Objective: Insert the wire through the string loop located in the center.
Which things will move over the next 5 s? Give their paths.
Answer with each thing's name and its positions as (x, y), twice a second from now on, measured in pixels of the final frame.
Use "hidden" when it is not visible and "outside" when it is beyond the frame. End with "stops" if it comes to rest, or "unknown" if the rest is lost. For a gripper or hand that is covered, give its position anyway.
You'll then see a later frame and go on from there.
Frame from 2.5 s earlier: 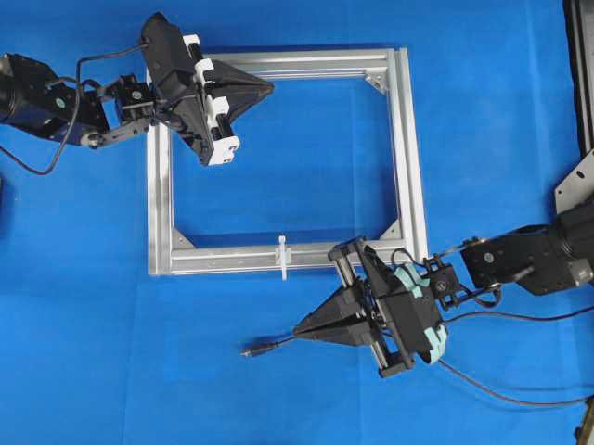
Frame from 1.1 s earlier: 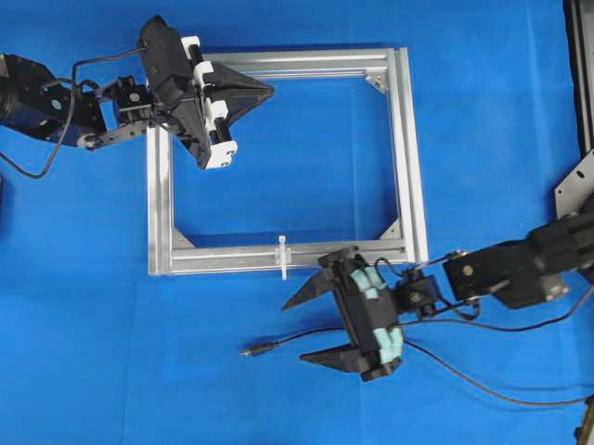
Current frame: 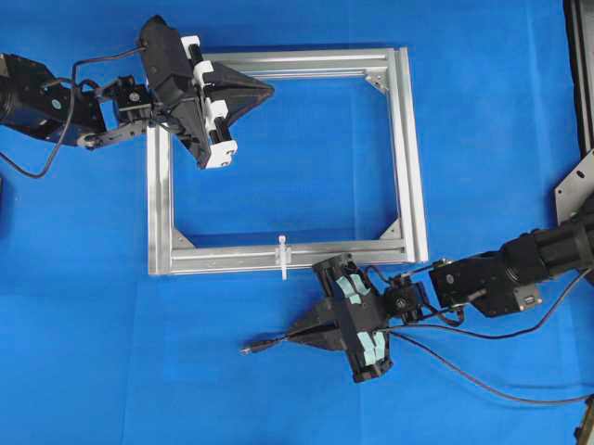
black wire with plug: (421, 347) (422, 343) (422, 338) (423, 338) (426, 336) (428, 334) (432, 329) (442, 310) (451, 290) (454, 274) (453, 271)
robot's right gripper: (302, 333) (303, 333) (308, 331) (309, 331) (309, 331) (309, 331) (329, 324) (373, 309) (366, 290) (357, 248) (357, 246)

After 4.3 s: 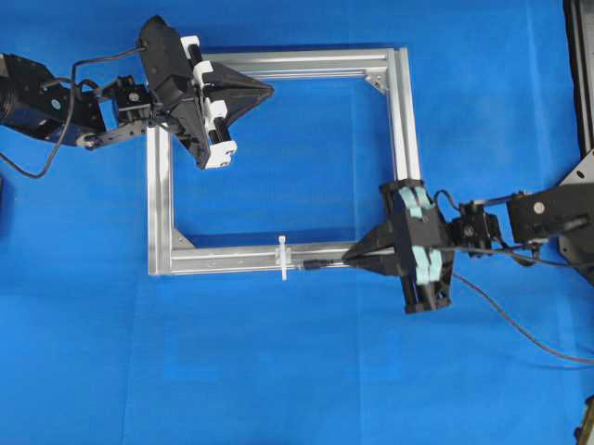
black wire with plug: (455, 275) (454, 272) (453, 269) (452, 266) (452, 266) (444, 270) (431, 277) (421, 282) stops
robot's left gripper: (259, 91) (259, 91) (260, 92) (259, 91) (260, 92) (259, 91) (259, 91) (260, 91) (263, 103) (257, 175) (240, 246)
robot's right gripper: (359, 261) (357, 246) (357, 246) (357, 246) (357, 246) (351, 247) (311, 252) (301, 254) stops

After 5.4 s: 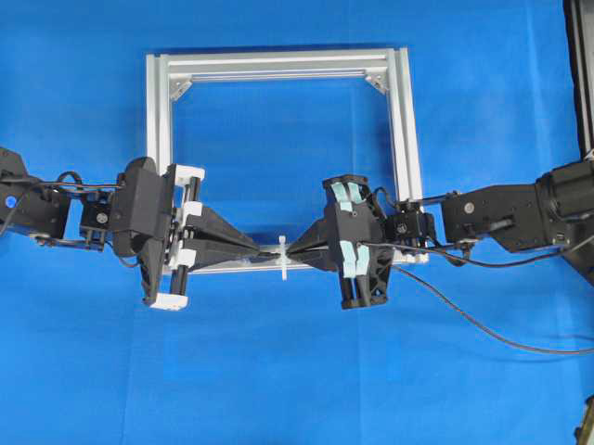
black wire with plug: (421, 282) (421, 282) (421, 282) (421, 282) (421, 282) (421, 282) (421, 283) (419, 286) (415, 290) (392, 299) (364, 311)
robot's left gripper: (242, 248) (243, 253) (249, 265) (251, 264) (251, 264) (250, 264) (254, 263) (255, 259) (252, 259) (201, 250) (129, 249)
robot's right gripper: (301, 254) (301, 253) (301, 253) (301, 253) (301, 253) (301, 253) (301, 253) (302, 255) (301, 254) (318, 253) (320, 254)

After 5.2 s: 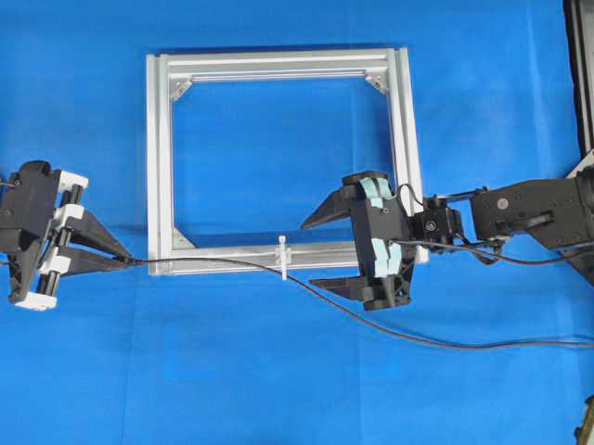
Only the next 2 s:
robot's left gripper: (114, 257) (120, 262) (120, 262) (130, 257) (131, 256)
robot's right gripper: (320, 254) (320, 254) (320, 254) (329, 249) (335, 245)

